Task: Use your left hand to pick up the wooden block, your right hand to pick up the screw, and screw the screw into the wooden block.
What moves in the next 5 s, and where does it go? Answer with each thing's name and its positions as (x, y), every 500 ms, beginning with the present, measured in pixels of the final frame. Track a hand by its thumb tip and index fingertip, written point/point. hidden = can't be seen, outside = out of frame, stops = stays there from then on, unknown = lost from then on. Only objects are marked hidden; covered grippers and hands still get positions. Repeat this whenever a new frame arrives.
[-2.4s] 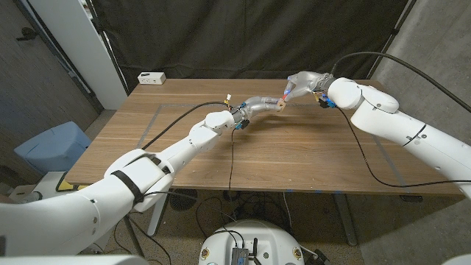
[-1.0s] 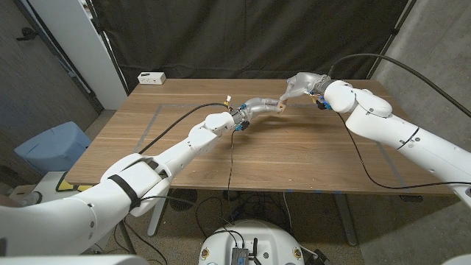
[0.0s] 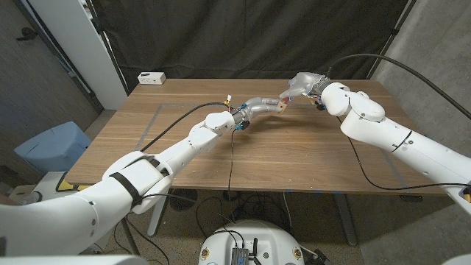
right robot hand: (280, 96)/(290, 99) (279, 95)/(291, 99) (279, 93)/(291, 96) (281, 91)/(292, 93) (284, 91)/(294, 87) (285, 95)/(291, 87) (285, 98)/(288, 87) (286, 100)/(286, 87) (286, 102)/(285, 89) stops

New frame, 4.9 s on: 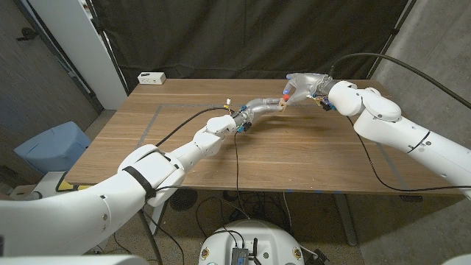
right robot hand: (287, 103)/(286, 92) (288, 102)/(286, 93) (288, 102)/(286, 93) (287, 102)/(286, 93) (287, 102)/(285, 94) (286, 102)/(285, 94) (284, 103)/(286, 94) (282, 103)/(287, 95) (281, 101)/(289, 97) (279, 98)/(289, 98) (278, 96)/(289, 99)

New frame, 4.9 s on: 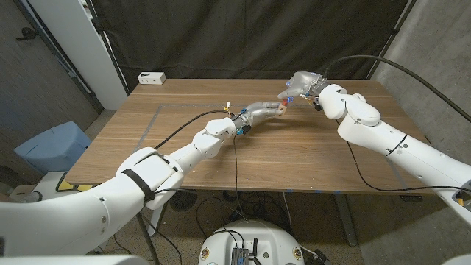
wooden block with holes: (282, 110) (282, 109) (283, 108) (283, 107) (282, 105) (281, 102) (281, 100) stops
red screw: (285, 102) (285, 102) (286, 101) (285, 99) (284, 97) (283, 95) (283, 92) stops
left robot hand: (281, 112)/(281, 106) (281, 111)/(281, 105) (281, 110)/(281, 105) (281, 109)/(281, 103) (280, 107)/(280, 101) (280, 105)/(280, 99) (280, 102)/(279, 97) stops
right robot hand: (278, 96)/(289, 99) (277, 93)/(289, 96) (278, 90)/(291, 93) (281, 88)/(294, 88) (284, 85)/(296, 81) (287, 80)/(296, 79) (290, 75)/(296, 77) (294, 72)/(298, 77) (302, 80)/(299, 76) (303, 87)/(298, 76) (300, 88)/(294, 77)

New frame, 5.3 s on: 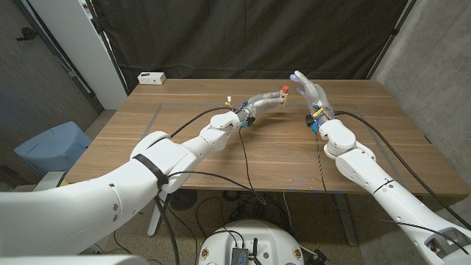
right robot hand: (297, 89)/(292, 77) (294, 92)/(289, 80) (292, 95)/(286, 82) (291, 96)/(286, 85) (291, 97)/(285, 85) (291, 97)/(285, 85) (290, 98)/(285, 85) (292, 99)/(286, 86) stops

